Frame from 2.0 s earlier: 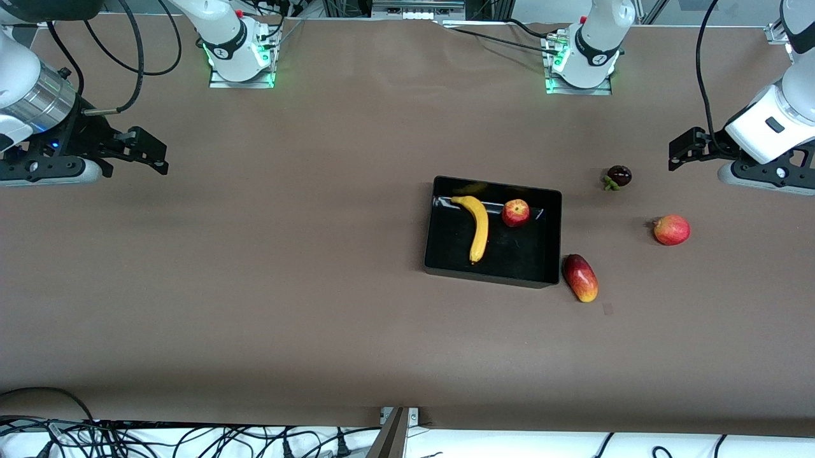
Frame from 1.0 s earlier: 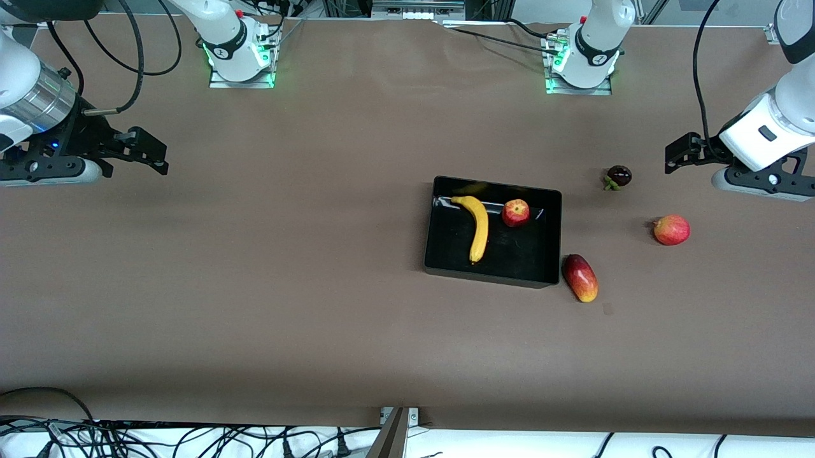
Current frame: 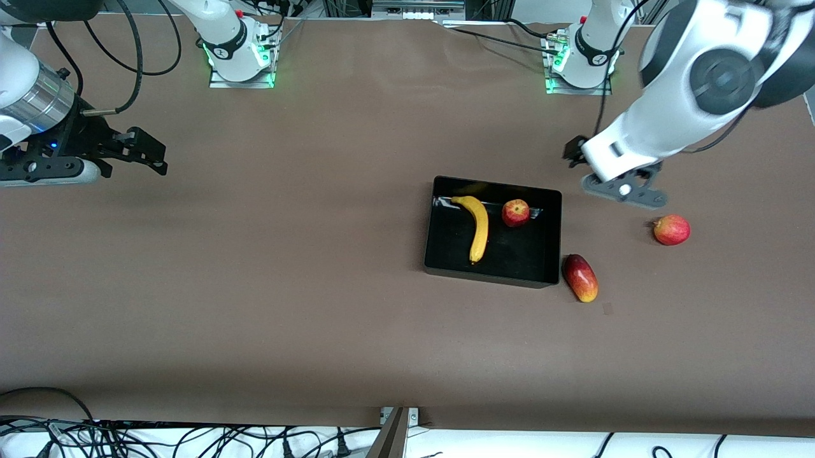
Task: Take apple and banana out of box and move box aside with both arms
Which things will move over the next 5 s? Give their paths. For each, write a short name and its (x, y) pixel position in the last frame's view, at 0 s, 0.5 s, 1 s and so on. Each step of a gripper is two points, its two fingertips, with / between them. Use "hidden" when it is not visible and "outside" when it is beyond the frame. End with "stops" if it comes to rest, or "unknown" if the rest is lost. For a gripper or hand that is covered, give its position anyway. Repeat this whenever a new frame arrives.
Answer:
red apple: (516, 212) (516, 212) (516, 212) hidden hidden hidden hidden hidden hidden hidden (582, 207)
robot's left gripper: (576, 163)/(620, 174) (524, 181)/(561, 192) (505, 205)/(540, 214) (508, 212)/(542, 217) (502, 214)/(535, 218) (505, 210)/(537, 214) (515, 210)/(538, 212) (548, 202)/(574, 205) (596, 201)/(619, 212) (573, 199)/(593, 210) (586, 196)/(619, 212)

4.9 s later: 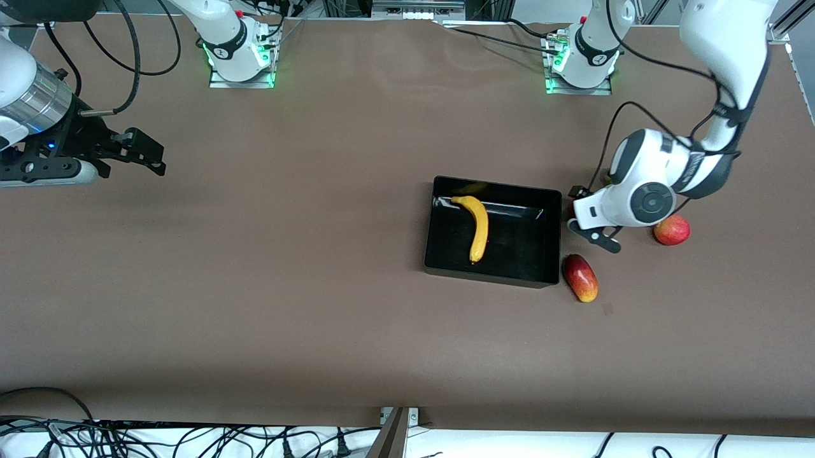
yellow banana: (476, 226) (476, 226) (476, 226) (476, 226) (476, 226) (480, 226) (490, 223) (530, 217) (605, 227) (636, 242) (624, 243)
robot's left gripper: (578, 198)/(607, 213) (563, 193)/(598, 208) (482, 215)/(518, 220) (461, 230)/(494, 232) (461, 230)/(492, 231) (468, 231)/(480, 232) (485, 227)/(498, 227) (533, 216)/(547, 216) (616, 227)/(630, 231) (630, 249)/(641, 256) (618, 249)/(631, 257)

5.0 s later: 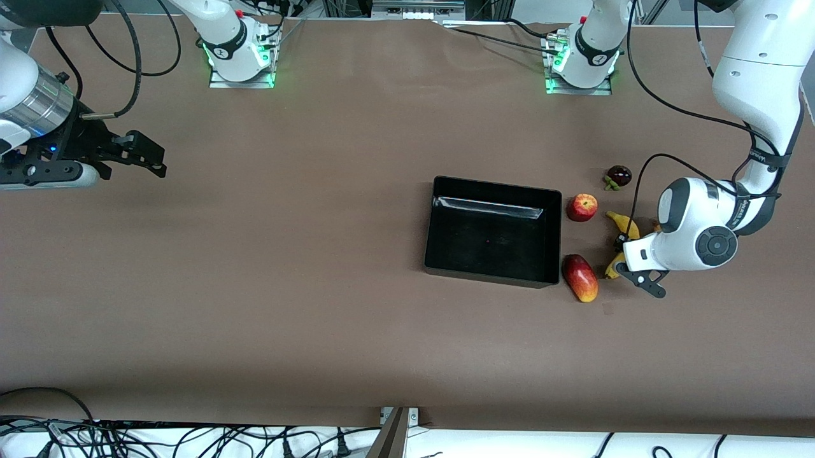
black rectangular box: (493, 232) (493, 232) (493, 232) (493, 232) (493, 232) (493, 232) (488, 237) (447, 251) (361, 256) (295, 248) (274, 237)
robot's left gripper: (618, 249)/(631, 257) (622, 242)/(654, 261) (629, 212)/(668, 230) (640, 178)/(685, 187) (656, 162)/(706, 167) (653, 165)/(701, 168) (662, 165)/(710, 167) stops
robot's right gripper: (111, 174)/(162, 172) (126, 182)/(176, 180) (182, 185)/(228, 177) (284, 182)/(327, 179) (382, 195)/(416, 200) (405, 197)/(438, 203) (418, 207)/(429, 209) (394, 228)/(396, 228) (286, 240)/(288, 240) (209, 226)/(211, 226) (185, 213)/(187, 213)

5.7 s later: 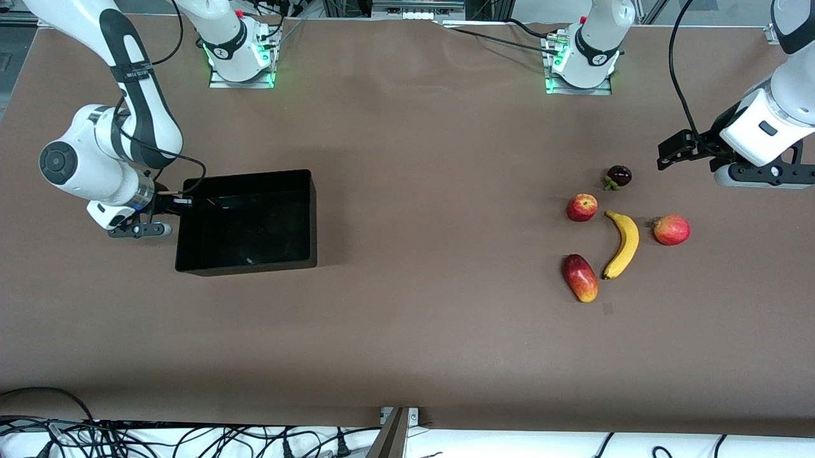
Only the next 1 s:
robot's right gripper: (180, 209)/(190, 208) (140, 213)/(177, 208) (104, 174)/(151, 165)

